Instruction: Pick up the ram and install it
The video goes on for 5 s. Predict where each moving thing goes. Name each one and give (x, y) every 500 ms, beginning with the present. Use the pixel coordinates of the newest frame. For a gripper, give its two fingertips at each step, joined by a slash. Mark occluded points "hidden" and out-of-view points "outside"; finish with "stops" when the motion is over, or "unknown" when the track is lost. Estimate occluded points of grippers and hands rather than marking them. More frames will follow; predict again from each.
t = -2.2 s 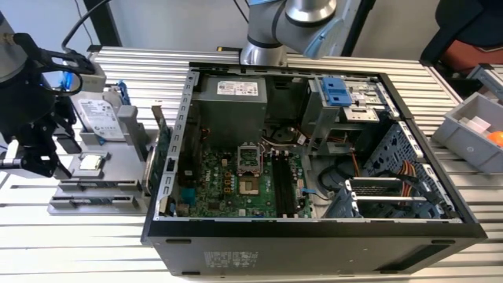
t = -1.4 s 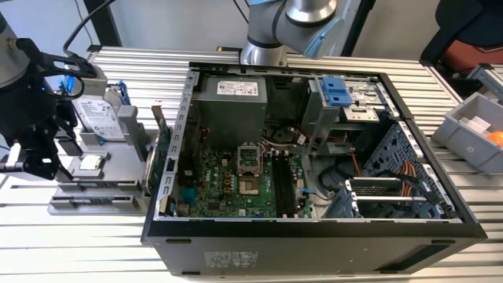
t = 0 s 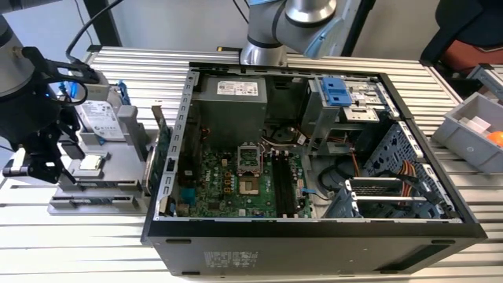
gripper: (78, 144)/(60, 190) (79, 145)/(61, 191) (80, 147)/(62, 193) (81, 148)/(63, 194) (82, 150)/(65, 196) (83, 151)/(66, 197) (85, 152)/(67, 198) (86, 154)/(68, 199) (87, 155)/(69, 200) stops

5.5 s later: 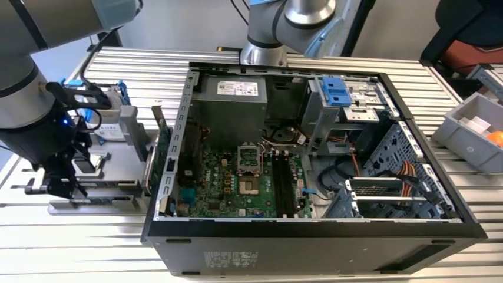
gripper: (89, 159)/(73, 204) (90, 160)/(74, 205) (91, 162)/(75, 206) (92, 163)/(77, 207) (94, 164)/(78, 209) (95, 166)/(80, 210) (96, 167)/(80, 211) (98, 168)/(82, 212) (99, 169)/(83, 213) (99, 171)/(83, 215) (99, 173)/(83, 217)

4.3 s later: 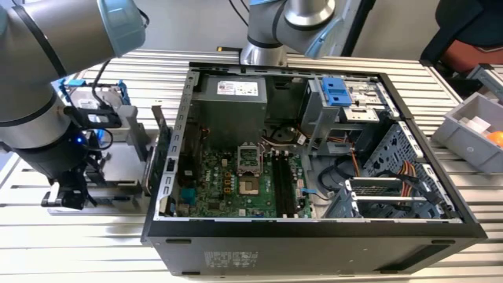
gripper: (99, 170)/(83, 214) (99, 172)/(83, 216) (99, 174)/(84, 218) (100, 175)/(85, 219) (101, 176)/(85, 220) (101, 176)/(85, 220) (101, 177)/(85, 221) (102, 178)/(86, 221) (102, 178)/(86, 222) (97, 202)/(97, 202) (97, 202)/(97, 202)

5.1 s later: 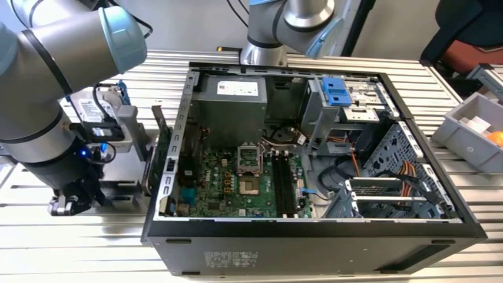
RAM stick: (93, 201) (93, 201) (93, 201) (93, 201) (93, 201) (91, 200) (90, 198) (88, 196) (86, 194) (84, 192) (83, 189)
gripper: (97, 202)/(97, 202) (97, 202)/(97, 202) (97, 203)/(97, 203) (98, 203)/(98, 203) (98, 203)/(98, 203) (98, 202)/(98, 202) (96, 200)/(96, 200) (94, 198)/(94, 198) (92, 195)/(92, 195) (91, 194)/(91, 194) (89, 192)/(89, 192)

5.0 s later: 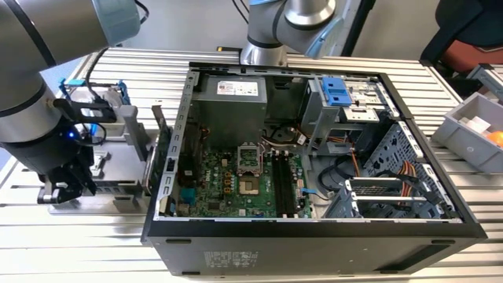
RAM stick: (83, 189) (81, 187) (79, 185) (77, 183) (76, 181) (74, 178) (72, 176) (70, 172) (67, 169) (65, 167) (63, 164)
gripper: (89, 192)/(89, 192) (88, 190)/(88, 190) (86, 188)/(86, 188) (84, 185)/(84, 185) (82, 183)/(82, 183) (80, 180)/(80, 180) (78, 177)/(78, 177) (76, 174)/(76, 174) (73, 171)/(73, 171) (71, 169)/(71, 169) (69, 165)/(69, 165)

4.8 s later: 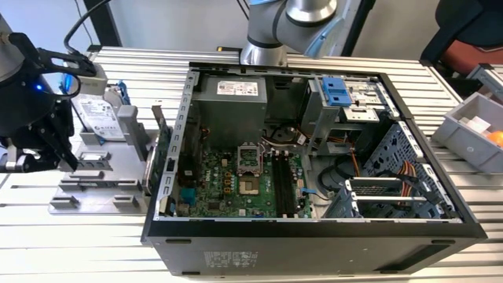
RAM stick: (64, 165) (62, 162) (59, 159) (57, 156) (55, 153) (53, 150) (50, 147) (47, 143) (42, 136) (40, 133) (40, 133)
gripper: (70, 167)/(70, 167) (68, 164)/(68, 164) (65, 161)/(65, 161) (63, 158)/(63, 158) (61, 155)/(61, 155) (58, 152)/(58, 152) (56, 149)/(56, 149) (53, 145)/(53, 145) (47, 137)/(47, 137) stops

